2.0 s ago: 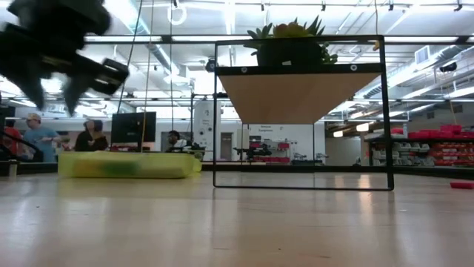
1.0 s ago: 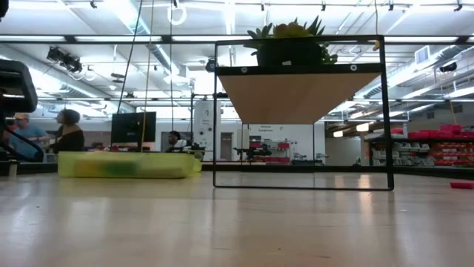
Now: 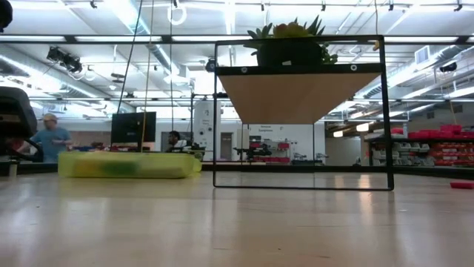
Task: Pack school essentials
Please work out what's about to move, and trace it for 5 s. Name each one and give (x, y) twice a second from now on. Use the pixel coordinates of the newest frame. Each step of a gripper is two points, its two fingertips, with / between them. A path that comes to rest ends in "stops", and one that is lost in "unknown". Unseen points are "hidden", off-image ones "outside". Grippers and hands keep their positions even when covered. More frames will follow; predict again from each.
orange pencil with pink eraser cap: hidden hidden (15, 192) (37, 192) stops
robot's left gripper: outside outside outside (97, 170)/(63, 174) (74, 188)/(45, 190) (85, 159)/(65, 157) (96, 133)/(91, 129) (70, 148)/(65, 144) (61, 172)/(71, 173) (35, 174)/(58, 173) (47, 178)/(69, 176)

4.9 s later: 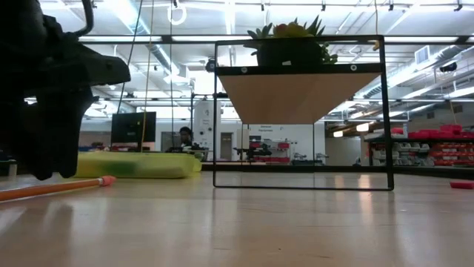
orange pencil with pink eraser cap: (37, 191) (50, 186) (46, 168) (42, 151) (46, 128) (91, 98) (142, 111) (137, 133) (134, 132) stops
robot's left gripper: (45, 176)/(69, 174) (40, 193)/(60, 193) (33, 195)/(35, 195) (28, 170)/(28, 170) (55, 126)/(56, 126) (115, 97)/(115, 98) (150, 116)/(150, 116) (142, 136)/(141, 137) (145, 132)/(144, 132) (142, 134)/(141, 134) (141, 135)/(141, 136)

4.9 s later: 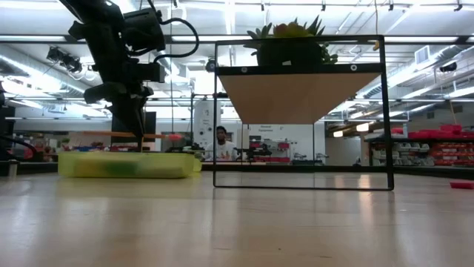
orange pencil with pink eraser cap: (133, 135) (133, 135) (133, 135) (133, 135) (143, 140) (151, 145) (150, 157) (149, 158) (148, 159) (144, 161) (139, 163)
robot's left gripper: (141, 135)/(141, 136) (141, 135)/(141, 136) (141, 135)/(141, 136) (141, 135)/(141, 135) (152, 139)/(152, 140) (159, 144)/(158, 145) (157, 149)/(154, 152) (179, 143)/(178, 145) (177, 160)/(176, 162) (158, 167)/(158, 167) (171, 138)/(170, 138)

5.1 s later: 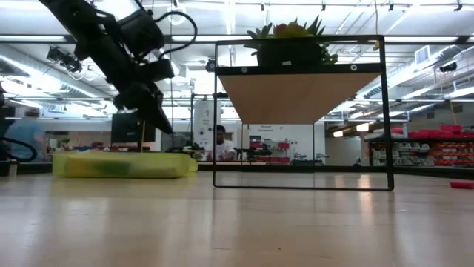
robot's left gripper: (171, 132)/(171, 132) (171, 102)/(170, 101) (167, 55)/(167, 54) (157, 21)/(157, 20) (156, 25)/(155, 23) (156, 26)/(155, 25) (155, 27)/(155, 26) stops
robot's right gripper: outside outside/(333, 12) (387, 52)/(384, 64) (456, 115)/(437, 123) outside/(447, 121) outside/(447, 152) outside/(463, 169) outside/(446, 147) outside/(454, 182) outside/(446, 190) outside/(470, 197)

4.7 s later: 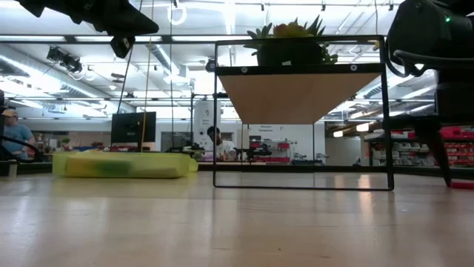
red eraser: (462, 185) (461, 181) (446, 150) (401, 79) (367, 34) hidden hidden hidden hidden hidden hidden
robot's left gripper: (157, 30)/(157, 29) (157, 31)/(156, 29) (157, 31)/(156, 29) (162, 16)/(161, 10) outside (187, 4)/outside (190, 9)/outside (202, 10)/outside (217, 12)/outside (235, 4)/outside (235, 0)/outside
robot's right gripper: outside/(458, 194) outside/(471, 195) (458, 167)/(440, 165) (414, 74)/(401, 77) (348, 9)/(344, 15) outside outside outside stops

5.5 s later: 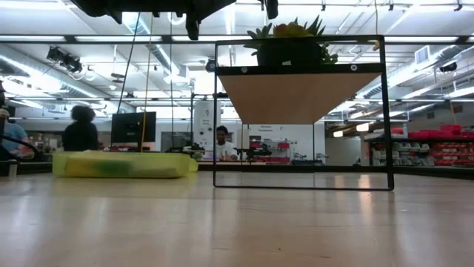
red eraser: hidden hidden hidden hidden (193, 42) (179, 77) (165, 117) (158, 146) (154, 163) hidden hidden
robot's left gripper: outside outside outside (222, 13)/(222, 7) (197, 61)/(197, 57) (183, 90)/(182, 87) (165, 135)/(164, 135) (158, 163)/(156, 164) (157, 159)/(152, 161) (150, 132)/(147, 131) (152, 41)/(150, 34)

